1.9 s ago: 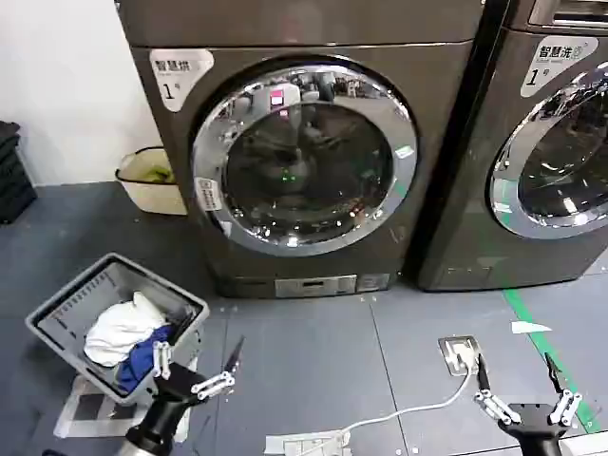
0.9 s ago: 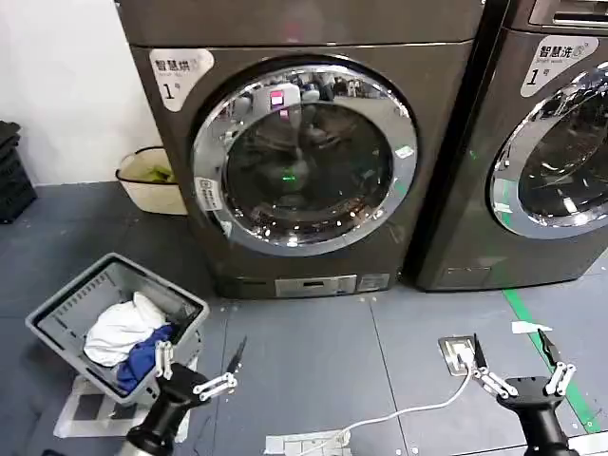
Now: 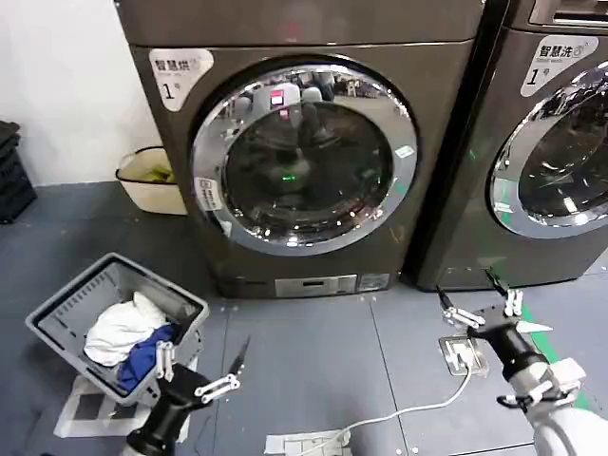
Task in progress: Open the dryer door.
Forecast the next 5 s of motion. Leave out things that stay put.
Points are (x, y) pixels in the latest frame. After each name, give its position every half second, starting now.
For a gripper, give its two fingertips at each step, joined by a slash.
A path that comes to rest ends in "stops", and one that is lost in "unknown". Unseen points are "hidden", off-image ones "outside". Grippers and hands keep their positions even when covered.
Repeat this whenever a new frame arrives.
right gripper: (437, 286)/(485, 270) (407, 259)/(452, 238) (374, 234)/(413, 210) (342, 221)/(379, 197) (312, 210)/(347, 187) (293, 207)/(324, 181) (273, 209)/(305, 181) (251, 211)/(281, 184) (231, 211)/(262, 183) (212, 210)/(244, 181) (197, 212)/(230, 181)

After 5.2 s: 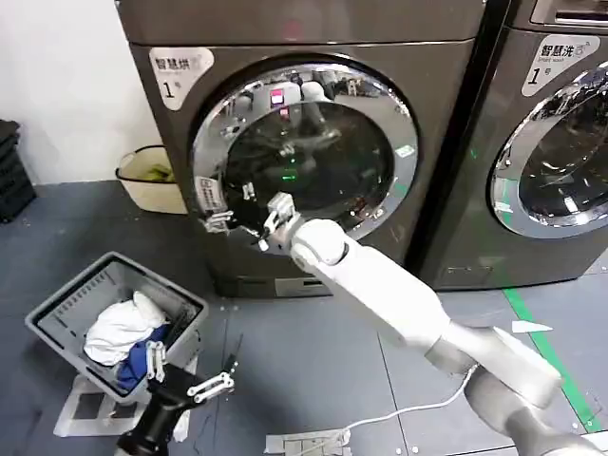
round chrome-rimmed dryer door: (304, 160) (305, 159) (303, 161) (300, 168) (303, 178) (307, 190) (318, 202) (340, 217) (361, 231) (396, 241) (433, 251)
left gripper: (185, 312)/(241, 333) (185, 312)/(241, 333) (180, 312)/(237, 333) (164, 304)/(216, 325) (151, 280)/(200, 301) (140, 253)/(187, 274) (155, 238)/(199, 262) (209, 241)/(248, 274) (263, 244)/(296, 285) (303, 242)/(332, 289) (340, 239)/(365, 289)
right gripper: (193, 213)/(224, 181) (193, 213)/(222, 181) (184, 221)/(217, 188) (183, 242)/(217, 202) (196, 270)/(224, 221) (213, 300)/(232, 240) (245, 315)/(260, 251) (302, 310)/(317, 250) (359, 305)/(373, 248) outside outside

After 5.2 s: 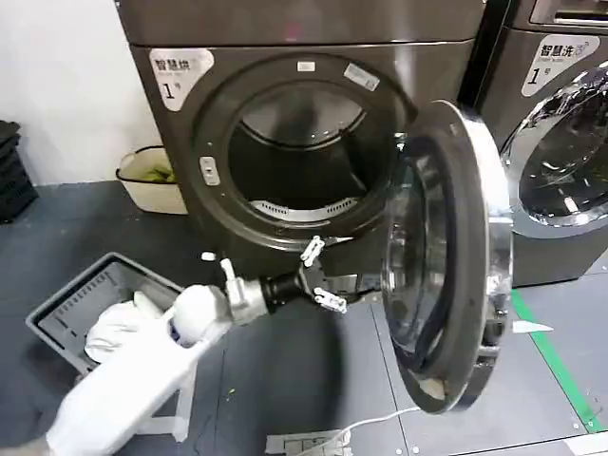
round chrome-rimmed dryer door: (448, 255) (463, 256) (503, 253) (513, 248) (518, 238) (522, 229) (522, 220) stops
left gripper: (354, 237)/(378, 290) (399, 239)/(421, 293) (443, 240)/(465, 294) (461, 233)/(485, 286) (473, 226)/(499, 276) (482, 220)/(510, 267) (477, 216)/(509, 260) (458, 226)/(490, 272) (380, 239)/(411, 283) (255, 252)/(292, 275) (162, 272)/(201, 272)

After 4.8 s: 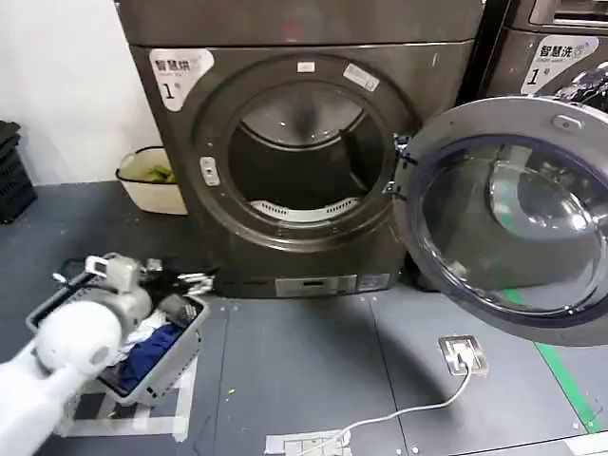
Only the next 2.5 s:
left gripper: (181, 260)/(220, 269) (133, 289)/(171, 276) (117, 322)/(160, 302) (118, 324)/(158, 301) (109, 321)/(149, 298) (105, 323)/(144, 299)

